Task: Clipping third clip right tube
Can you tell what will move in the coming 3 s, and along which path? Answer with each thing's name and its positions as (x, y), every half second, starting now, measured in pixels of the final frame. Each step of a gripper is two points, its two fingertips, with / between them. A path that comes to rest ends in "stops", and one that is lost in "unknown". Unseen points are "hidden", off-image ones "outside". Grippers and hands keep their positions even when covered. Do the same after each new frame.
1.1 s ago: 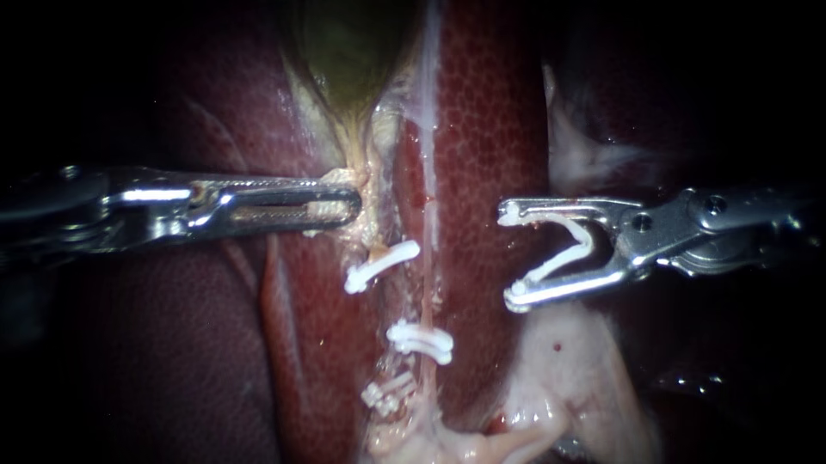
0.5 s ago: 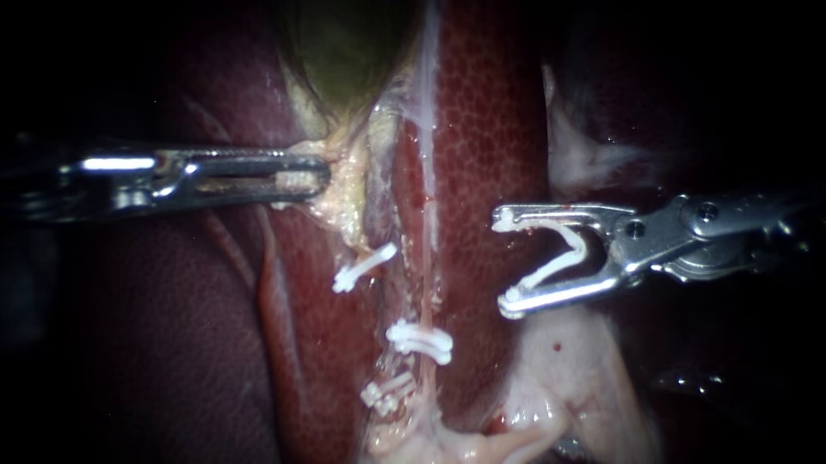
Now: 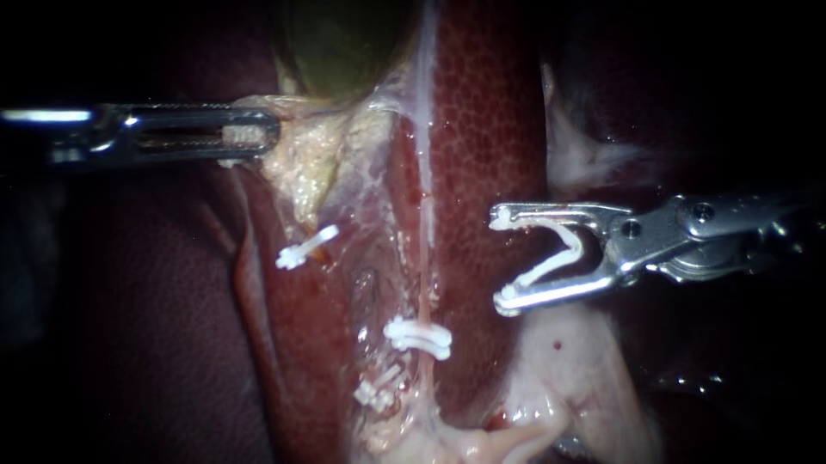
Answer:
white surgical clip: (538, 255) (525, 268) (478, 295) (453, 292) (425, 297) (412, 295) (407, 287)
right gripper: (492, 213)/(496, 307) (479, 228)/(481, 314) (441, 263)/(436, 335) (420, 264)/(410, 330) (394, 274)/(383, 333) (379, 277)/(371, 319) (370, 282)/(370, 299)

